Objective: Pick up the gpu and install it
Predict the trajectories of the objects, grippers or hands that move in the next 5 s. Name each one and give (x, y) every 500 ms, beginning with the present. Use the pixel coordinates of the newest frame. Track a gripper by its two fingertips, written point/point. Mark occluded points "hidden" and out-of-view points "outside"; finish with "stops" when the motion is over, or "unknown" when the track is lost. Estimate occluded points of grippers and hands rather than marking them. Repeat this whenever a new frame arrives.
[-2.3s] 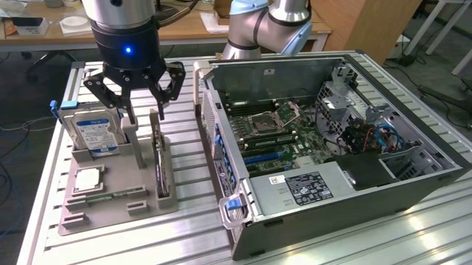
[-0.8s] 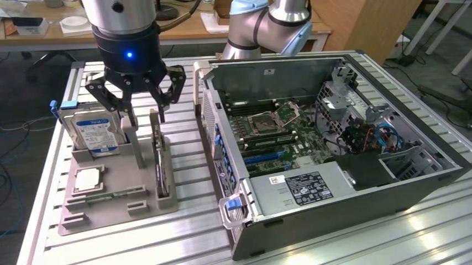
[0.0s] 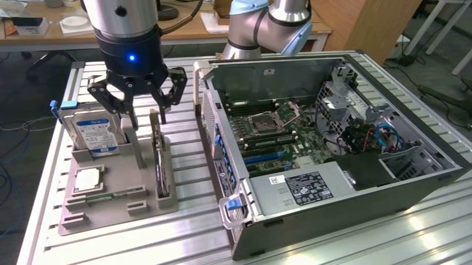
gripper: (162, 123)/(137, 127) (163, 124)/(138, 128) (163, 125)/(138, 129) (164, 126)/(139, 130) (164, 127)/(139, 131) (164, 128)/(139, 132) (164, 129)/(139, 133) (164, 130)/(139, 134) stops

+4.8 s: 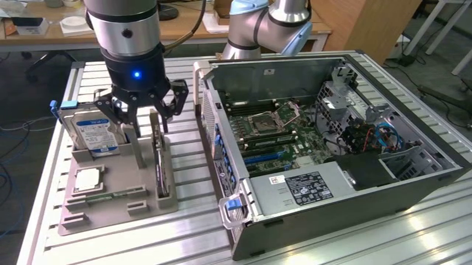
gripper: (164, 132)/(140, 136) (165, 133)/(140, 138) (165, 135)/(141, 139) (165, 136)/(141, 140) (165, 138)/(142, 142) (166, 139)/(142, 143) (166, 140)/(142, 144) (166, 141)/(143, 145) (166, 142)/(143, 146) stops

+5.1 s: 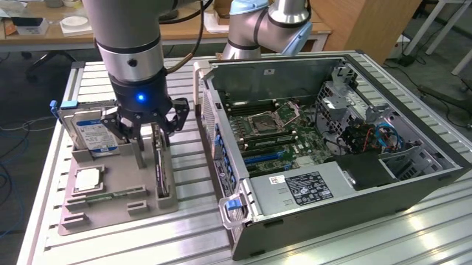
gripper: (167, 145)/(143, 149) (167, 147)/(144, 151) (167, 148)/(144, 152) (167, 150)/(145, 154) (168, 151)/(145, 155) (168, 152)/(145, 157) (168, 154)/(146, 158) (168, 156)/(146, 160) stops

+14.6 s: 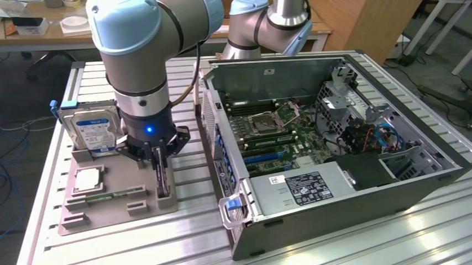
graphics card: (161, 162) (160, 160) (160, 159) (160, 158) (159, 157) (159, 155) (159, 153) (158, 151) (158, 148) (158, 146) (157, 144)
gripper: (164, 166)/(156, 168) (164, 165)/(156, 166) (164, 164)/(155, 165) (164, 162)/(155, 164) (163, 161)/(155, 163) (163, 160)/(155, 161) (163, 158)/(154, 160) (162, 156)/(154, 158) (162, 154)/(153, 156) (162, 152)/(153, 153) (161, 150)/(152, 152)

